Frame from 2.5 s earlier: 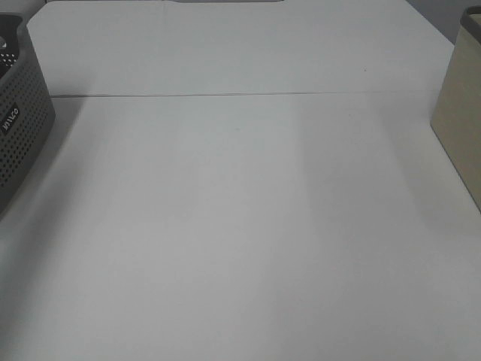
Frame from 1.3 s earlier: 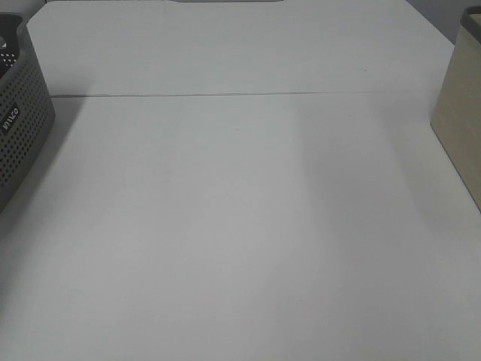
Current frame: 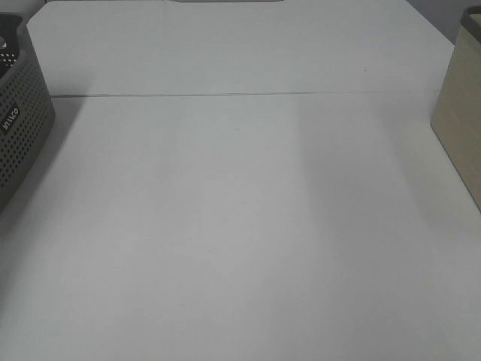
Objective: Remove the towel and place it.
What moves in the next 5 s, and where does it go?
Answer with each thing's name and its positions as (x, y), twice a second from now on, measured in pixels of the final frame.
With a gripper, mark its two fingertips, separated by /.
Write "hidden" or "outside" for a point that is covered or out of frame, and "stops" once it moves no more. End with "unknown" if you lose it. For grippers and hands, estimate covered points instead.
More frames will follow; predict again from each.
dark navy towel: hidden hidden (3, 62) (34, 65) (85, 60) (127, 68) (133, 70) (137, 80) (138, 89) (147, 79) (152, 41)
right gripper: outside outside outside outside (427, 176)/(475, 131) (279, 137)/(307, 98) (184, 141)/(214, 102) (181, 132)/(198, 114) (191, 129)/(197, 123) (213, 111)/(218, 106) outside

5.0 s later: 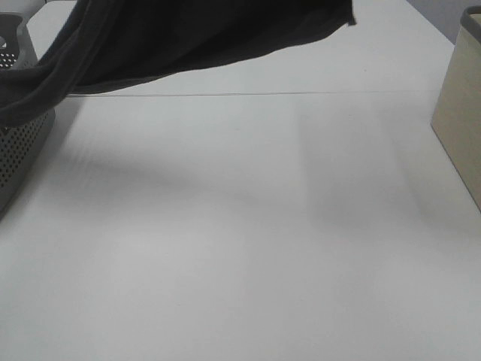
dark navy towel: (152, 41) (243, 76) (275, 69) (233, 64) (223, 59) (227, 56) (244, 55) (247, 57) (242, 61) (230, 72) (237, 128)

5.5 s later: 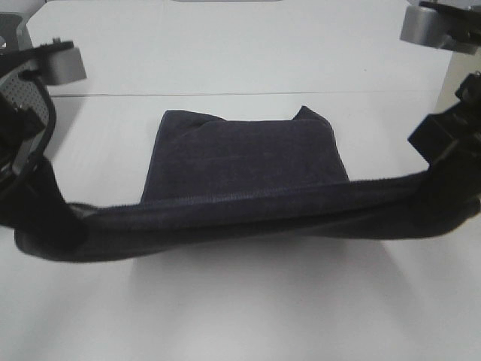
dark navy towel: (245, 190) (253, 248) (255, 262) stops
left gripper: (83, 236)/(75, 244) (83, 329)/(75, 338) outside outside outside outside outside outside outside outside outside
right gripper: (421, 218)/(415, 211) (460, 317)/(454, 308) outside outside outside outside outside outside outside outside outside

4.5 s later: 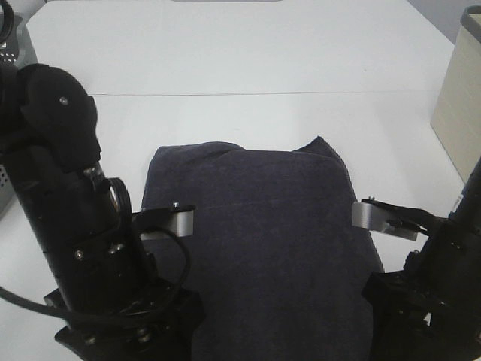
left gripper: outside outside outside (119, 156)/(70, 156) (149, 149)/(109, 156) (168, 144)/(133, 156) (174, 143)/(139, 155) (190, 146)/(161, 154) (198, 154)/(183, 157) (192, 158)/(188, 160) (189, 140)/(185, 142)
right gripper: outside outside outside (432, 140)/(385, 134) (392, 144)/(356, 136) (364, 152)/(334, 142) (354, 157)/(324, 145) (331, 152)/(308, 144) (313, 152)/(302, 149) (313, 152)/(308, 150) (321, 137)/(317, 135)

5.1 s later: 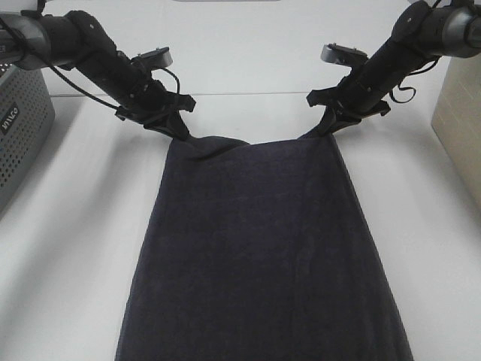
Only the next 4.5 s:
dark navy towel: (259, 260) (268, 242) (268, 225) (268, 228) (267, 226) (268, 234) stops
left gripper: (188, 137)/(184, 139) (185, 94)/(181, 96) (179, 60)/(174, 64) (189, 60)/(185, 64) (189, 67)/(186, 71) (189, 81)/(186, 85) (188, 81)/(183, 86) (188, 68)/(171, 77) (168, 29)/(129, 28) outside
right gripper: (322, 135)/(319, 132) (328, 89)/(324, 87) (334, 61)/(330, 57) (329, 70)/(324, 66) (323, 62)/(319, 57) (319, 84)/(314, 80) (315, 85)/(309, 80) (321, 78)/(304, 74) (368, 40)/(326, 38) outside

